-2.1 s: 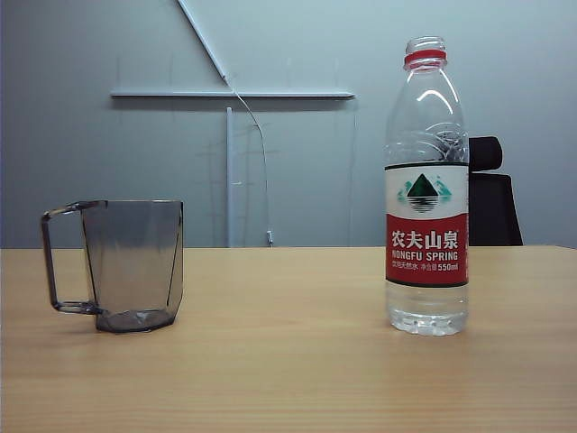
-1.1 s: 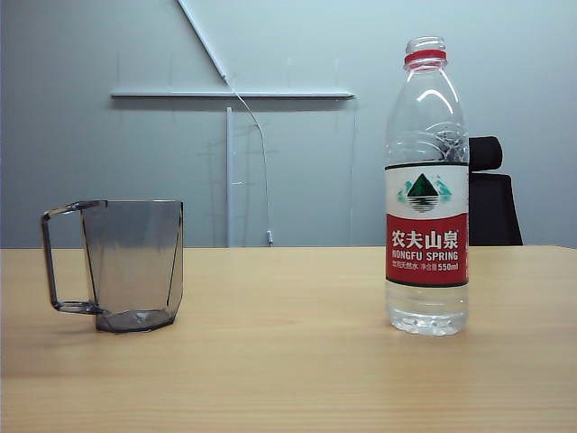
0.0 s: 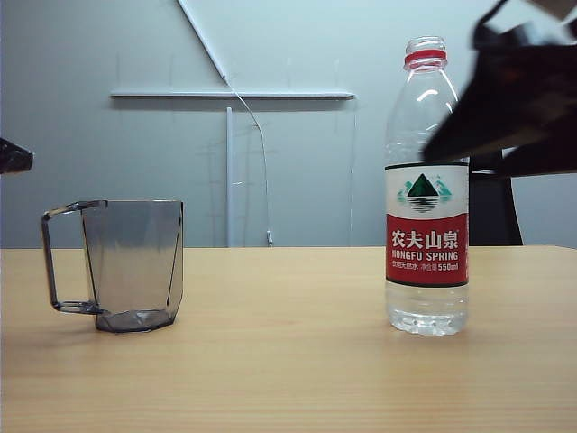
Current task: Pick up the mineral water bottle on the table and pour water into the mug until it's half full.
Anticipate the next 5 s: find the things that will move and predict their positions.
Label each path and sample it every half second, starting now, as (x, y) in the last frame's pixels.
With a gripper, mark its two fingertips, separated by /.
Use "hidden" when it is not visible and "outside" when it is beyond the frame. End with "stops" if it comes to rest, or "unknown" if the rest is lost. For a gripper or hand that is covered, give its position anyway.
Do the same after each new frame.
clear water bottle with red label: (427, 191) (427, 191) (427, 191) (427, 191) (427, 190) (401, 163) (332, 129) (255, 157) (251, 159) (243, 165) (235, 172)
robot's left gripper: (36, 159)/(36, 159) (36, 159)/(36, 159) (36, 159)/(36, 159) (36, 159)/(36, 159) (36, 159)/(36, 159) (28, 161)/(28, 161) (8, 165)/(8, 165) (2, 166)/(2, 166) (2, 166)/(2, 166) outside outside
robot's right gripper: (418, 161)/(492, 174) (390, 210)/(463, 214) (373, 207)/(445, 212) (371, 213)/(441, 217) (381, 213)/(431, 216) (370, 205)/(409, 203) (309, 163)/(341, 154) (242, 197)/(264, 172) (252, 202)/(264, 169) (253, 190)/(257, 153) (249, 207)/(247, 169)

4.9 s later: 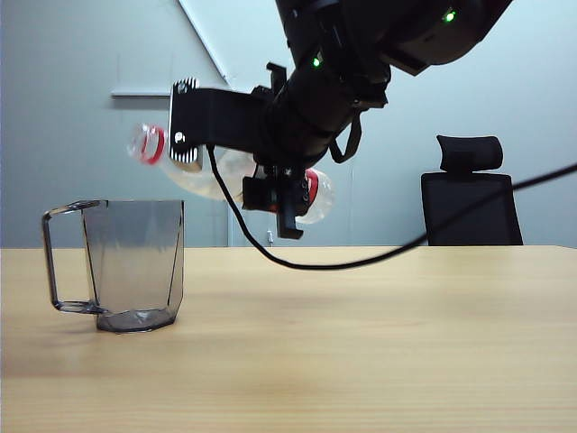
clear water bottle with red label: (235, 172) (236, 169) (240, 161) (243, 161) (243, 160) (243, 159) (243, 159) (244, 157) (247, 154) (253, 119) (363, 113)
robot's right gripper: (248, 207)/(247, 169) (252, 200)/(248, 162) (256, 190)/(249, 151) (260, 190)/(251, 151) (260, 188)/(252, 149) (260, 187)/(251, 149) (260, 186)/(251, 148) (260, 186)/(251, 147) (262, 187)/(261, 149) (237, 161)/(257, 129) (333, 143)/(365, 143)

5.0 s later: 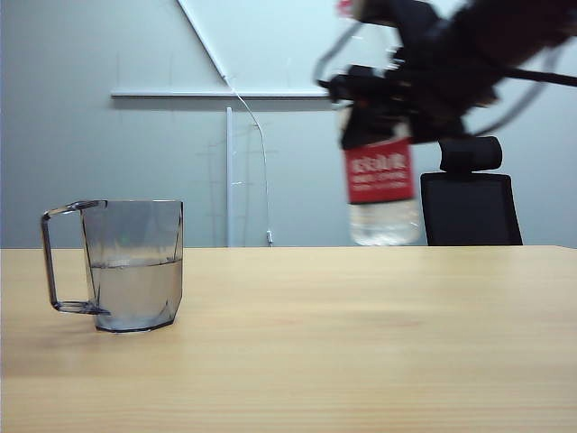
clear water bottle with red label: (372, 114) (430, 174) (431, 191) stops
robot's right gripper: (340, 144)/(372, 144) (396, 197)/(432, 199) (386, 210)/(439, 213) (387, 203)/(462, 207) (422, 173)/(500, 180) (487, 77)/(569, 114) outside outside outside outside outside

